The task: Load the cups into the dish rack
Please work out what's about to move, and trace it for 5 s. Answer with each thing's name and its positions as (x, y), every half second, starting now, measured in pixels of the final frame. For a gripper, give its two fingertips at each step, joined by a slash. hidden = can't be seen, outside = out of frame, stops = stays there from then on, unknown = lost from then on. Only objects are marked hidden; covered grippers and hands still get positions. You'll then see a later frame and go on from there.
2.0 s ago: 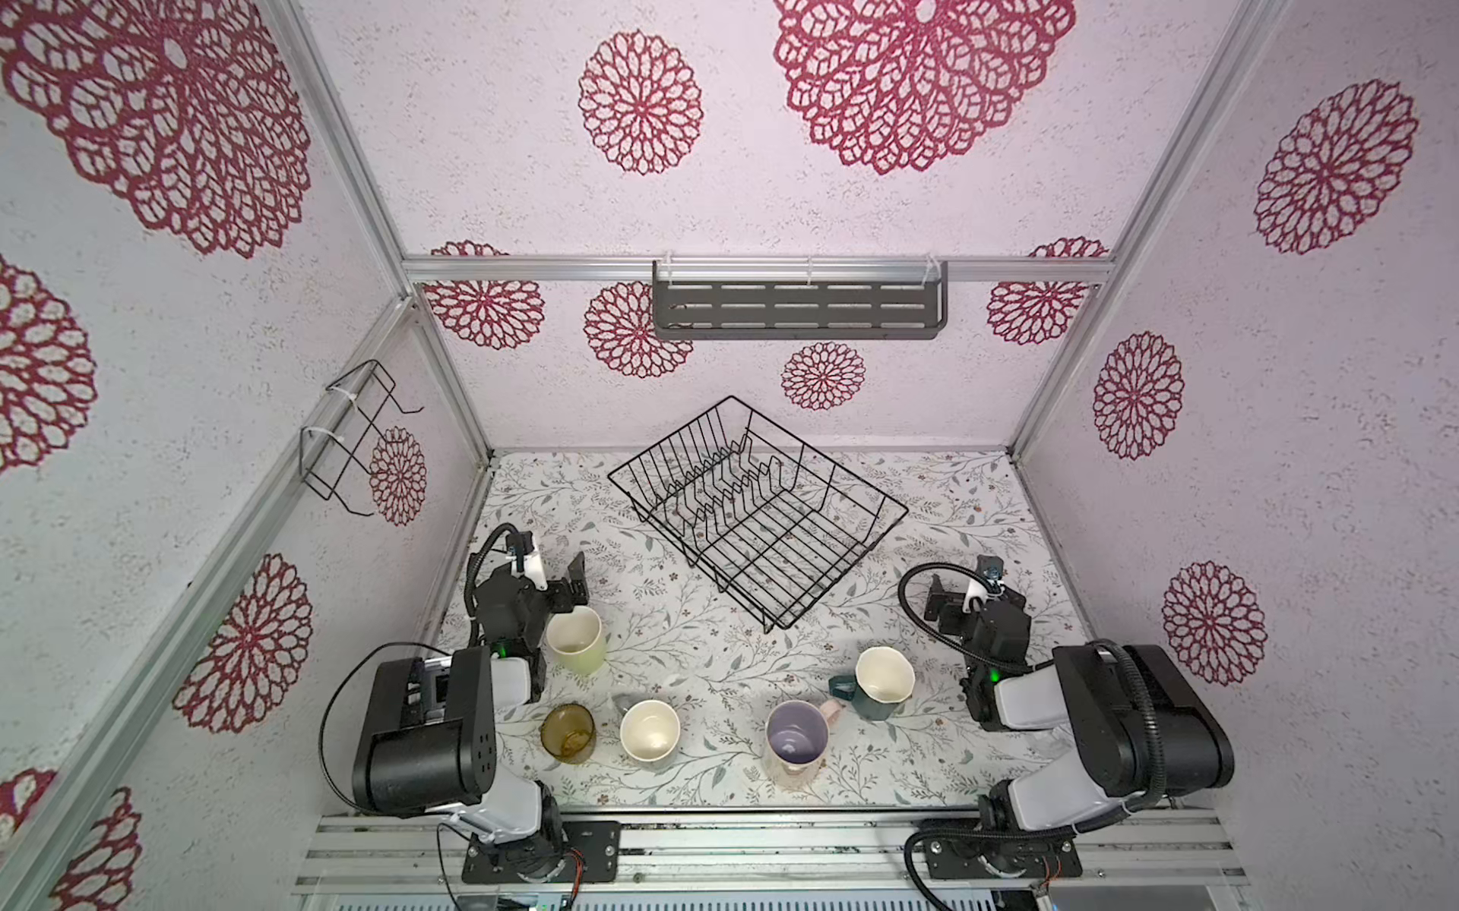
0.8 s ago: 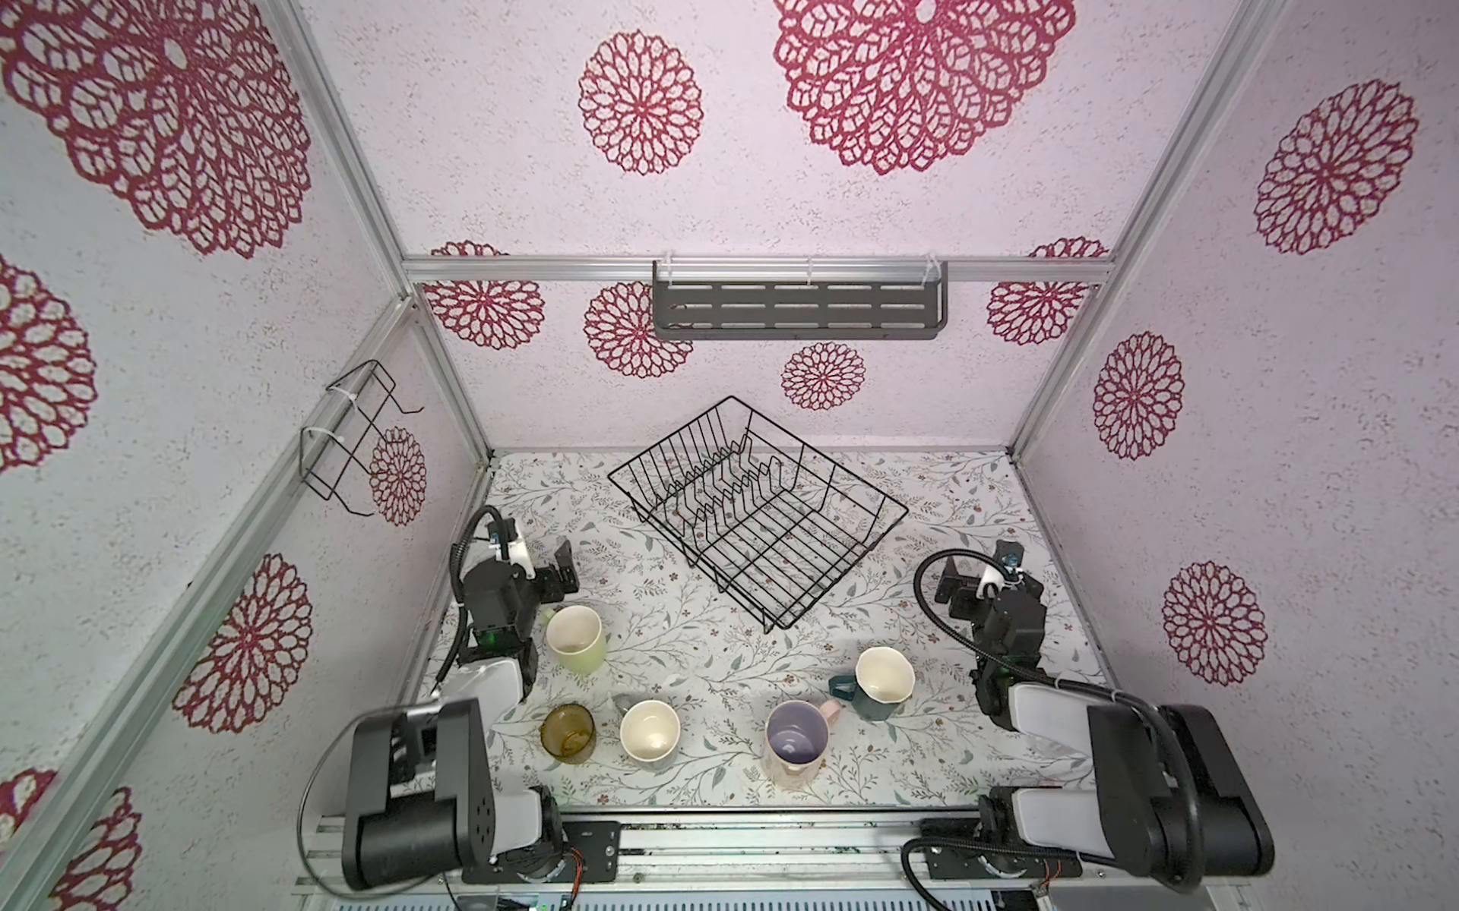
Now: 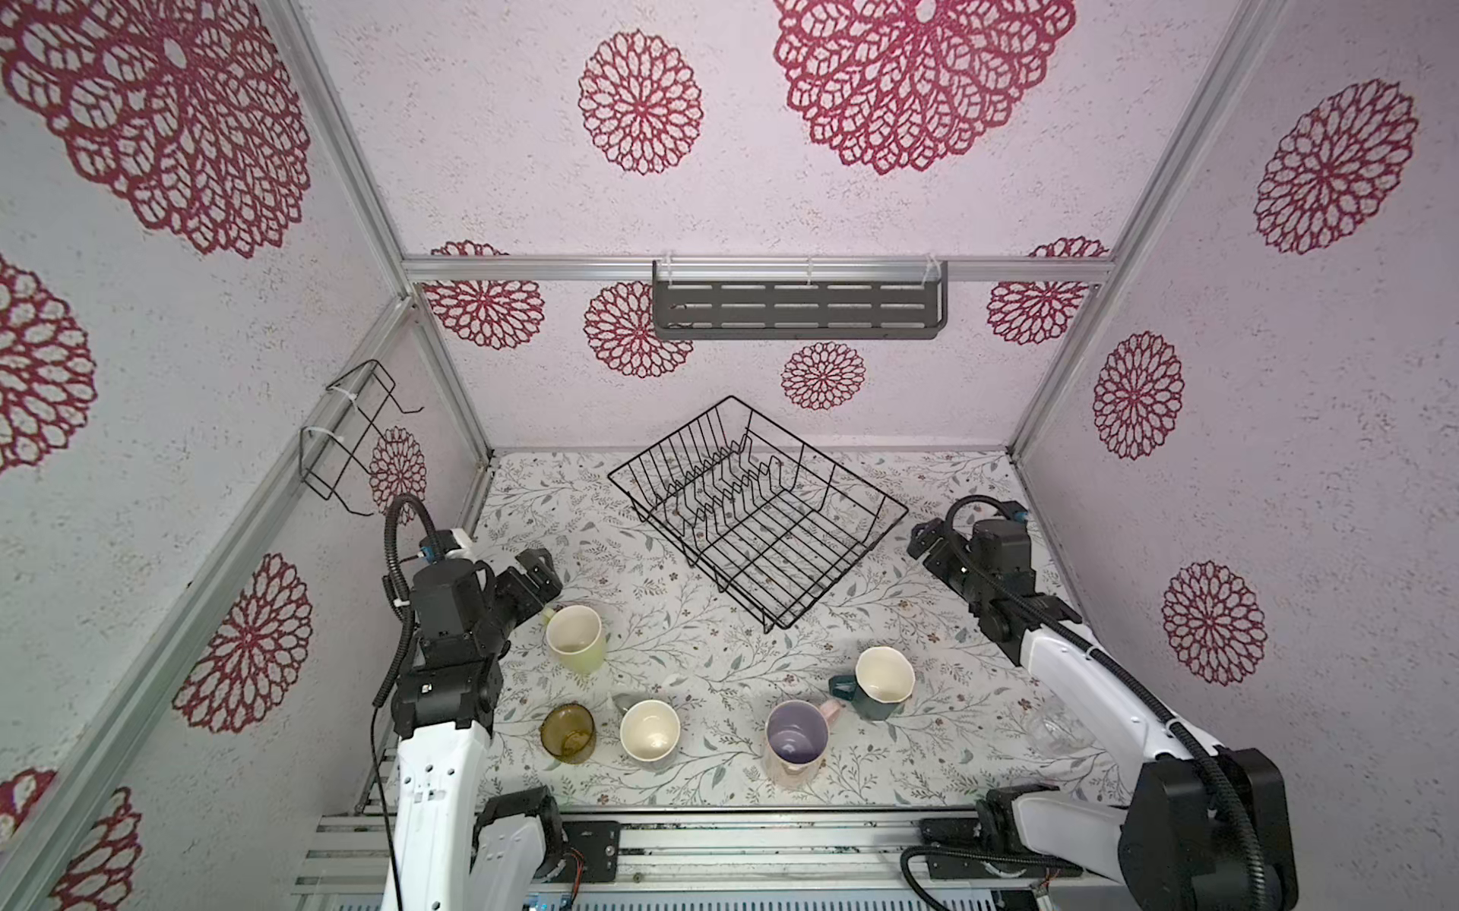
light green mug: (577, 640) (577, 640) (577, 640) (577, 640) (577, 640) (577, 640) (577, 640) (577, 640) (577, 640) (569, 628) (558, 613)
robot's left gripper: (497, 589)/(548, 554) (554, 575)/(607, 549) (565, 577)/(623, 555) (570, 578)/(628, 557) (572, 583)/(630, 563) (574, 573)/(633, 556) (533, 601)/(595, 574) (503, 677)/(550, 633) (533, 673)/(567, 640) (548, 658)/(559, 648) (545, 647)/(550, 642)
robot's right gripper: (916, 529)/(958, 563) (865, 551)/(901, 583) (847, 562)/(869, 578) (866, 558)/(872, 561) (878, 552)/(883, 553) (885, 526)/(890, 526) (875, 509)/(882, 508) (867, 508)/(900, 503) (863, 507)/(902, 506) (866, 519)/(903, 523) (860, 508)/(898, 514)

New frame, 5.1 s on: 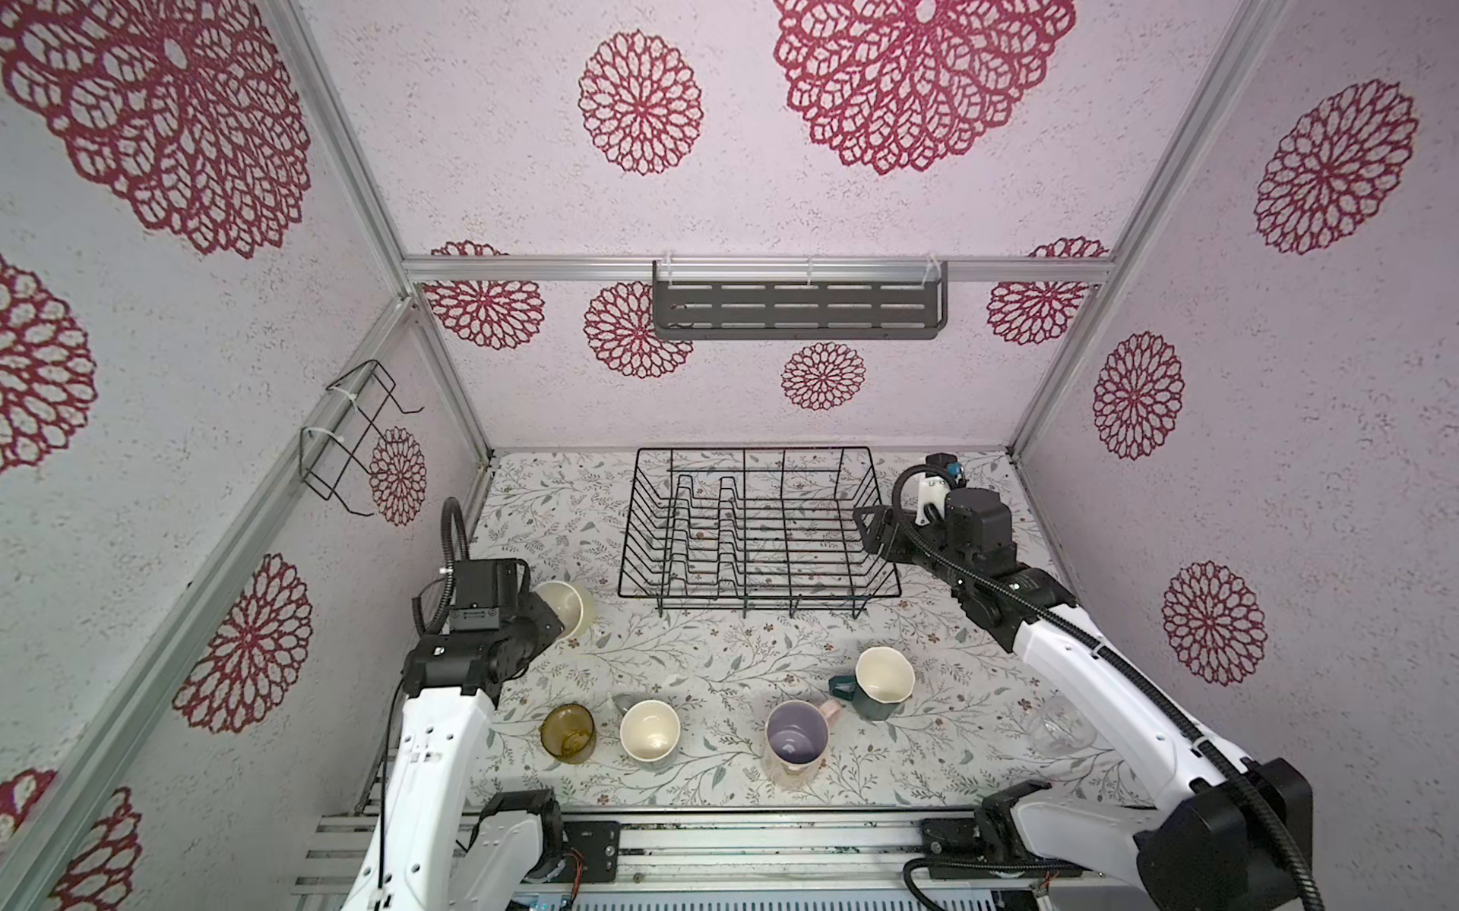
light green mug: (556, 610) (631, 548) (733, 538) (756, 530) (760, 525) (761, 520) (759, 519) (765, 516) (781, 511) (806, 508) (828, 515)
robot's left gripper: (539, 629)/(544, 625) (609, 562)/(613, 559) (709, 546)/(712, 545) (732, 537)/(735, 536) (733, 532)/(736, 530) (739, 530)/(741, 528) (737, 530)/(740, 528) (711, 541)/(727, 523) (657, 557)/(681, 531) (622, 613)/(660, 589) (624, 672)/(670, 652)
robot's right gripper: (856, 512)/(895, 518) (818, 520)/(842, 526) (789, 529)/(781, 541) (754, 537)/(734, 545) (758, 509)/(738, 524) (762, 496)/(740, 517) (759, 498)/(740, 517) (768, 492)/(755, 516) (775, 488)/(797, 509) (801, 499)/(842, 502) (810, 500)/(852, 497)

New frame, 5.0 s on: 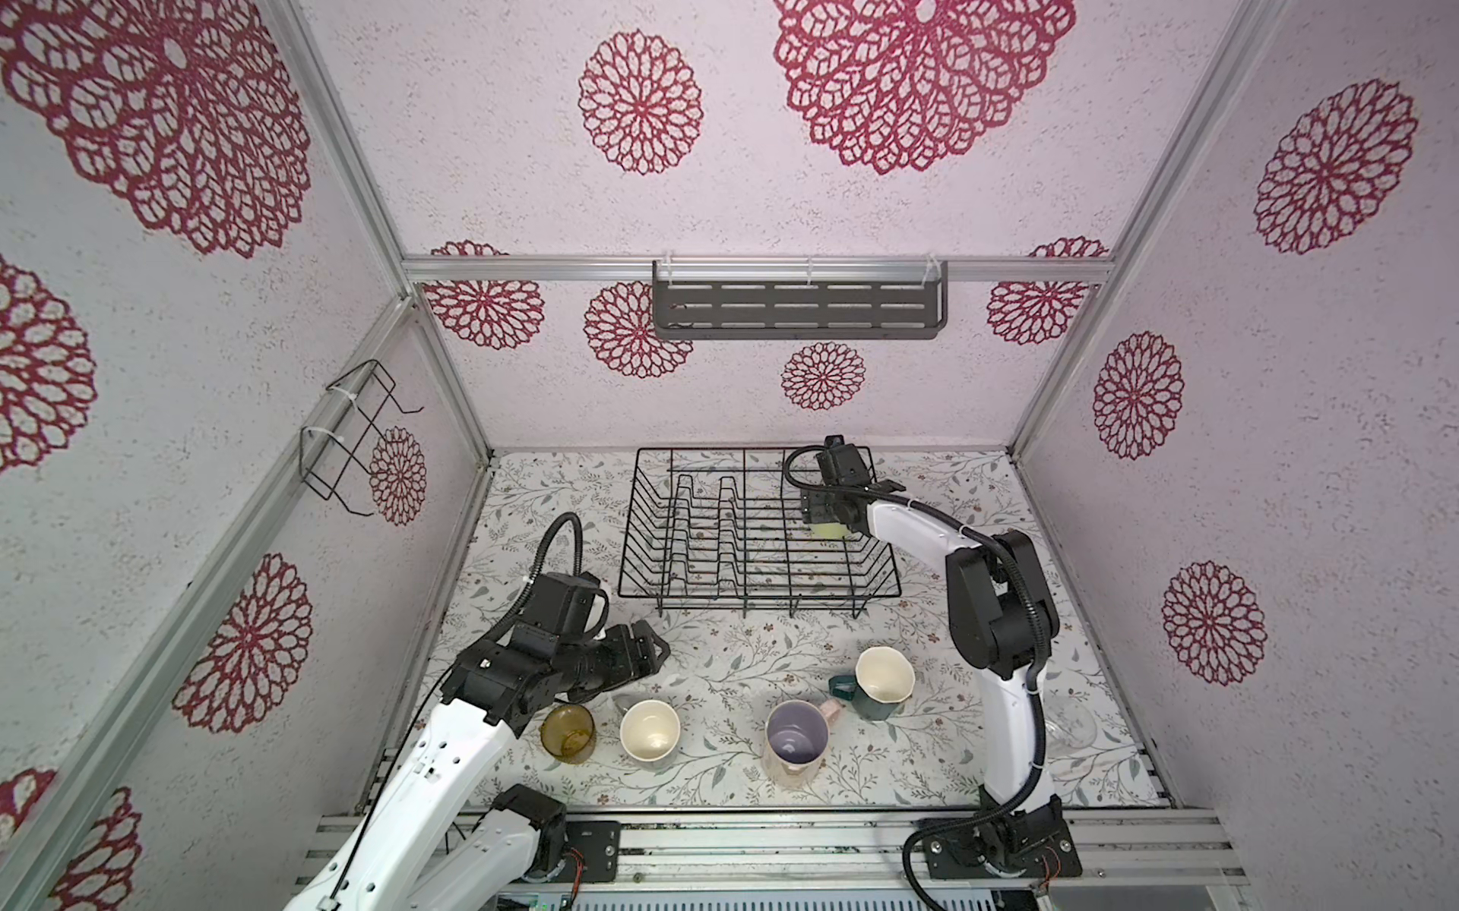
grey mug with cream interior: (650, 731) (650, 731) (650, 731) (650, 731) (654, 731) (681, 679) (714, 614) (748, 549) (757, 545) (761, 543) (775, 543)
robot's left gripper: (624, 672)/(670, 652) (617, 692)/(664, 674) (617, 713)/(661, 698) (616, 737)/(657, 726) (627, 737)/(649, 731) (645, 713)/(651, 711) (679, 605)/(685, 604) (724, 549)/(728, 548) (740, 544)/(743, 544) stops
robot's right gripper: (810, 500)/(852, 497) (809, 491)/(859, 490) (817, 468)/(870, 471) (825, 482)/(879, 485) (831, 499)/(881, 508) (836, 497)/(886, 506) (795, 519)/(829, 519) (772, 520)/(781, 548) (758, 508)/(752, 546) (758, 511)/(752, 540) (758, 521)/(756, 547)

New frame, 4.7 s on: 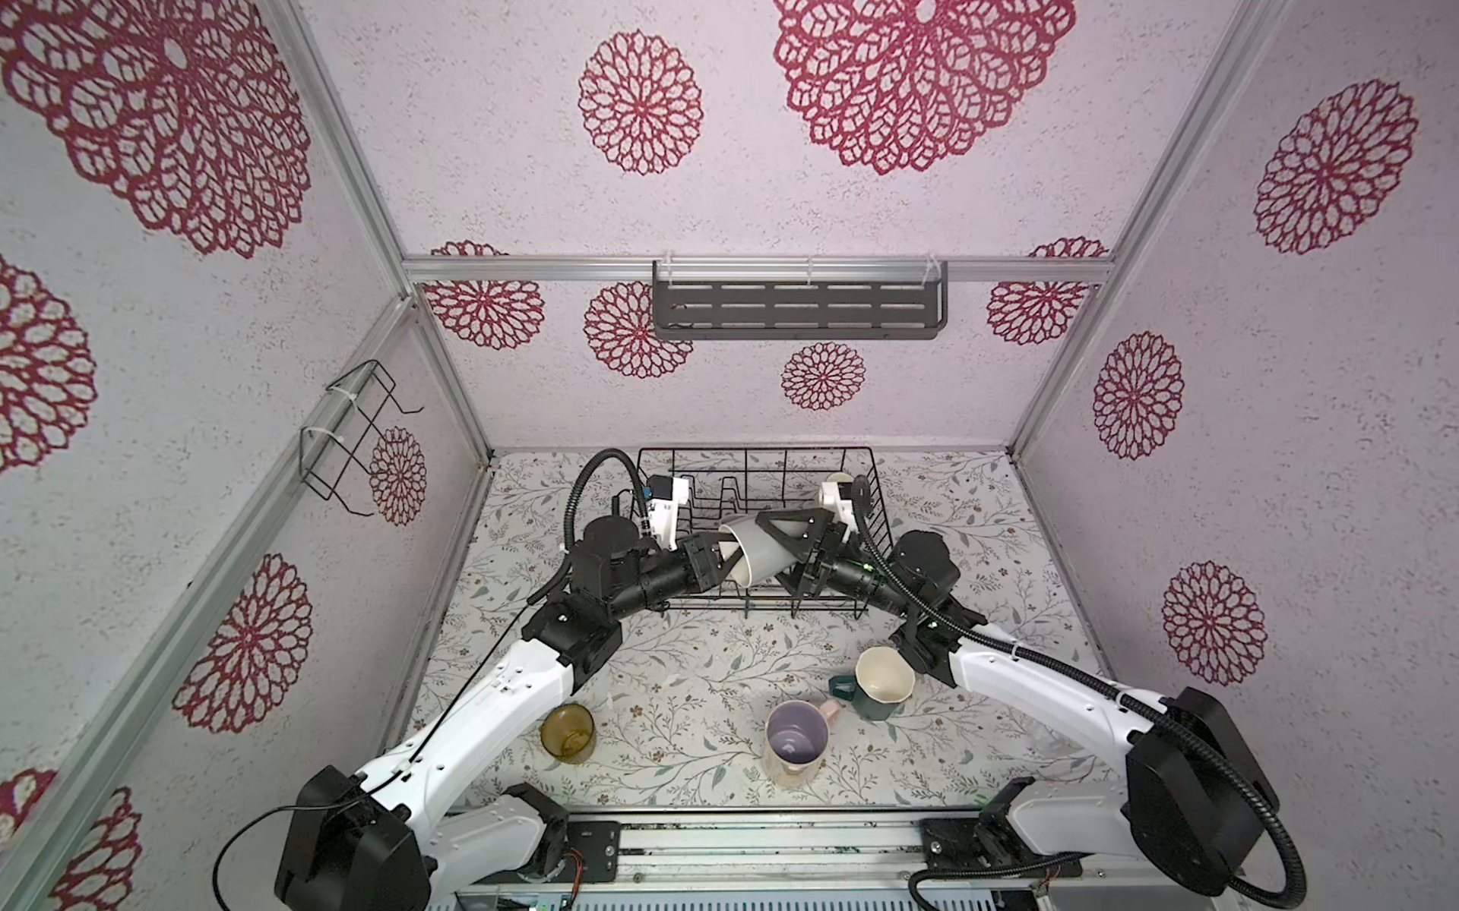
grey mug with cream interior: (764, 547) (784, 539) (804, 535) (822, 535) (834, 542) (837, 553) stops
amber glass cup: (568, 731) (568, 731) (568, 731) (568, 731) (568, 731) (568, 731) (568, 731) (568, 731) (567, 733) (579, 717) (631, 647)
robot's left gripper: (741, 542)/(749, 541) (721, 555)/(745, 547) (690, 569)/(720, 559) (642, 606)/(676, 594) (609, 650)/(644, 631) (582, 674)/(618, 650) (560, 695)/(594, 665) (543, 734)/(578, 697) (562, 747)/(595, 713) (585, 729)/(590, 725) (610, 656)/(615, 653)
robot's right gripper: (758, 517)/(754, 546) (770, 514)/(773, 539) (792, 505)/(821, 516) (801, 516)/(842, 510) (818, 526)/(861, 521) (819, 542)/(863, 538) (813, 532)/(866, 529) (825, 489)/(884, 489) (832, 502)/(891, 501) (828, 507)/(885, 507) (821, 518)/(875, 518)

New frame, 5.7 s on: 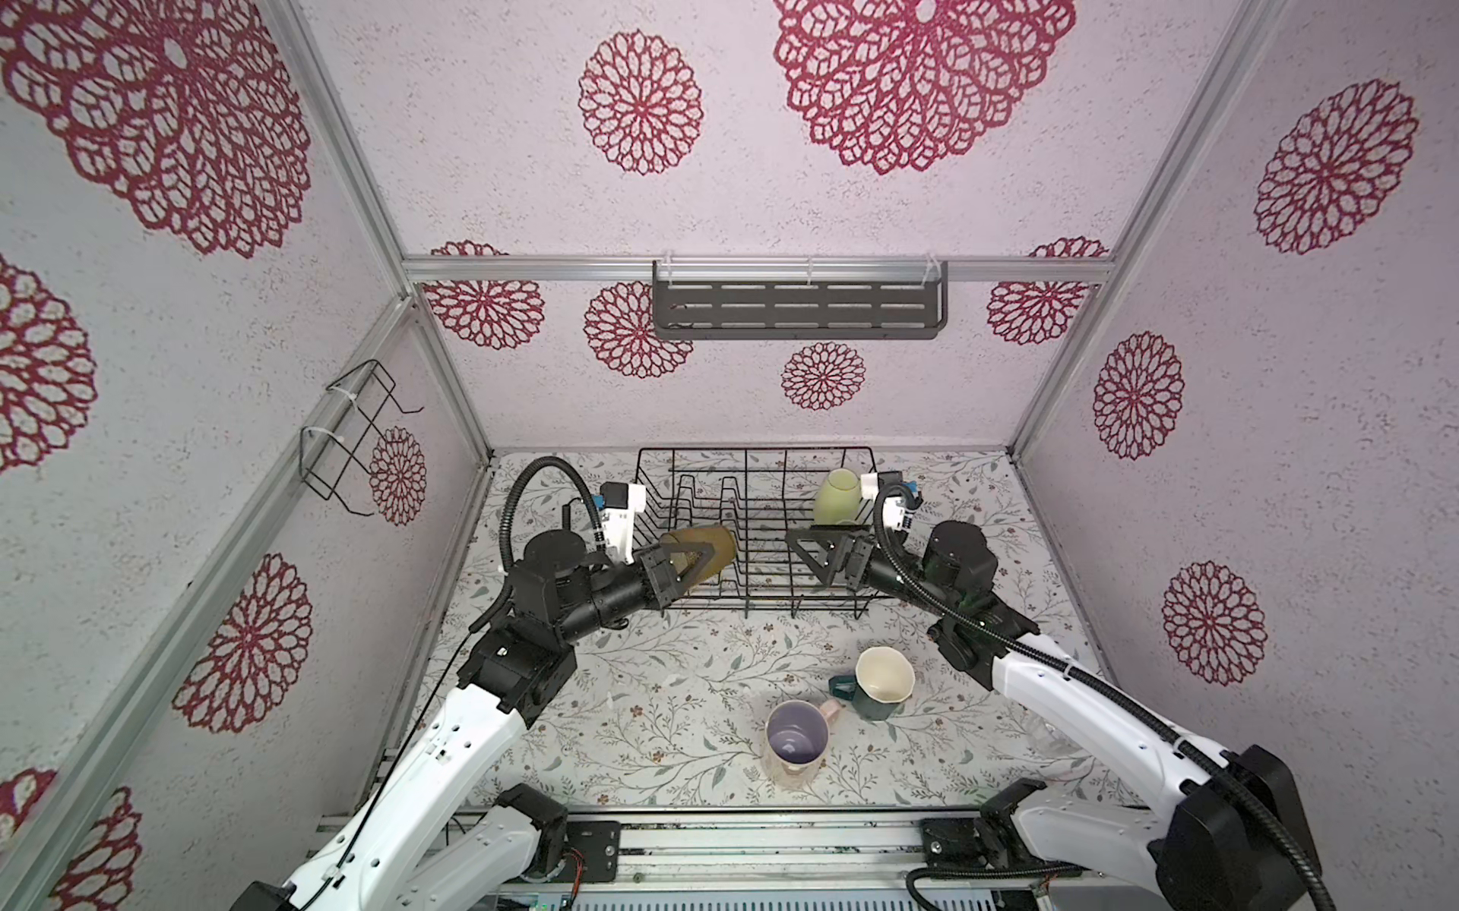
amber glass cup: (700, 553) (720, 541) (728, 547) (730, 550) (731, 555) (756, 534) (763, 519) (773, 506) stops
robot's left gripper: (709, 550)/(712, 549) (730, 545)/(732, 546) (735, 550)/(737, 551) (735, 552)/(737, 553) (731, 550)/(737, 553) (707, 553)/(727, 558) (656, 573)/(690, 576) (592, 601)/(650, 587) (562, 617)/(625, 599) stops
robot's right gripper: (788, 535)/(810, 530) (768, 518)/(750, 527) (739, 518)/(713, 538) (720, 527)/(707, 547) (719, 531)/(707, 549) (746, 509)/(738, 528) (750, 493)/(773, 503) (762, 492)/(796, 492) (753, 491)/(787, 485) stops

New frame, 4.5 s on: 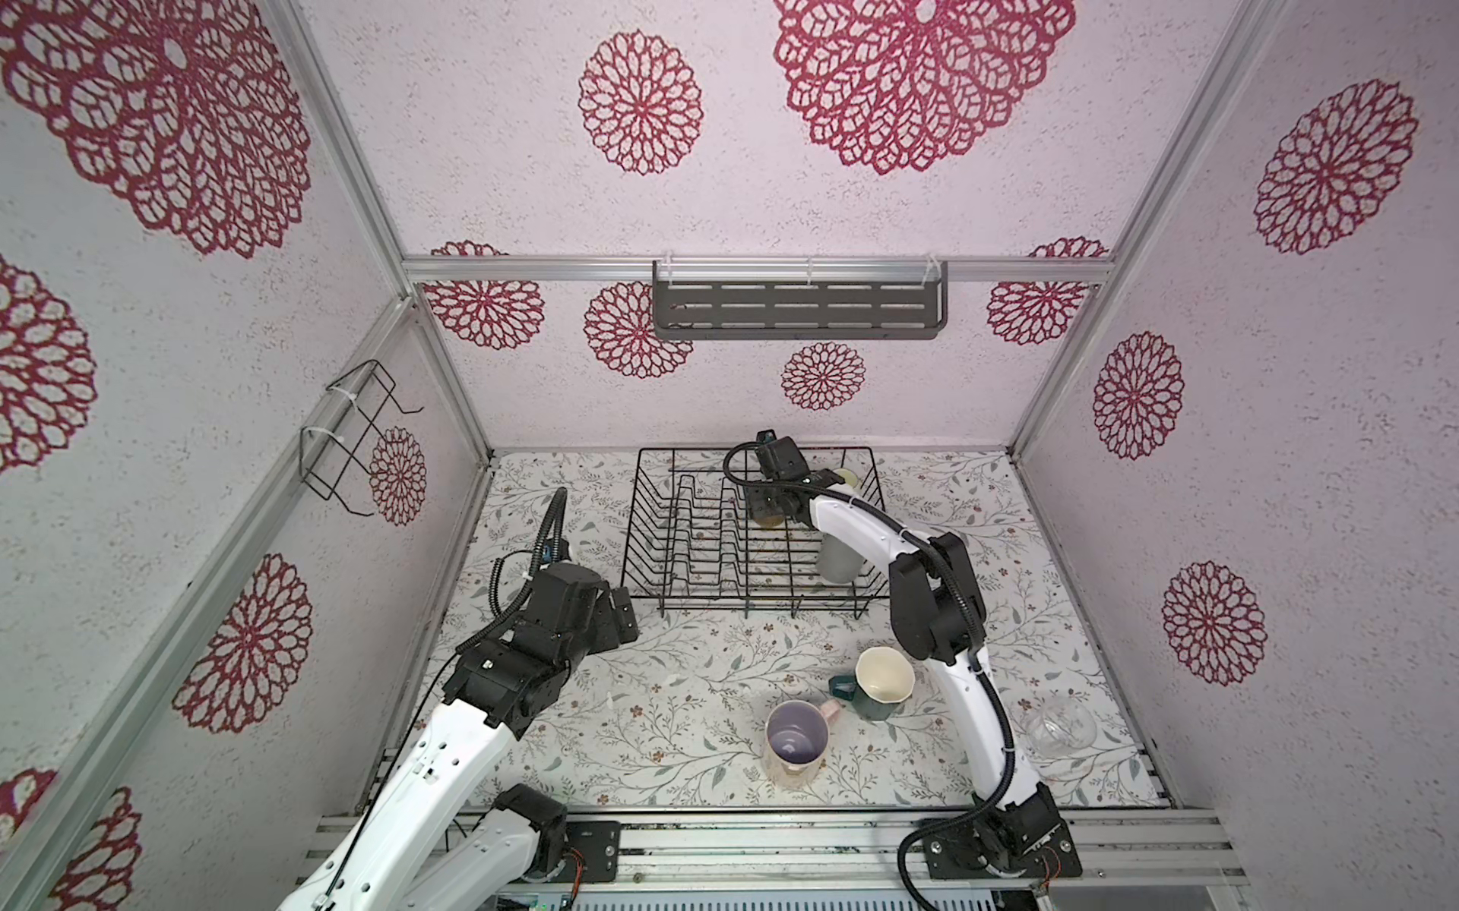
pink mug with purple interior: (798, 740) (798, 740) (798, 740) (798, 740) (798, 740) (794, 737) (790, 696) (743, 624) (750, 619) (747, 640) (738, 649)
robot's left gripper: (563, 616)/(627, 601) (570, 616)/(633, 602) (630, 610)/(686, 604) (726, 646)/(779, 664) (755, 686)/(806, 716) (762, 714)/(783, 730) (767, 689)/(773, 694) (702, 608)/(708, 610) (739, 609)/(743, 611) (738, 625)/(741, 627) (731, 640)/(733, 643)
robot's right gripper: (752, 495)/(785, 488) (752, 500)/(794, 492) (773, 486)/(825, 477) (872, 516)/(936, 516) (898, 542)/(961, 551) (902, 530)/(964, 544) (898, 527)/(958, 541) (860, 523)/(905, 517) (801, 647)/(815, 576) (795, 674)/(796, 594) (784, 701)/(771, 620)

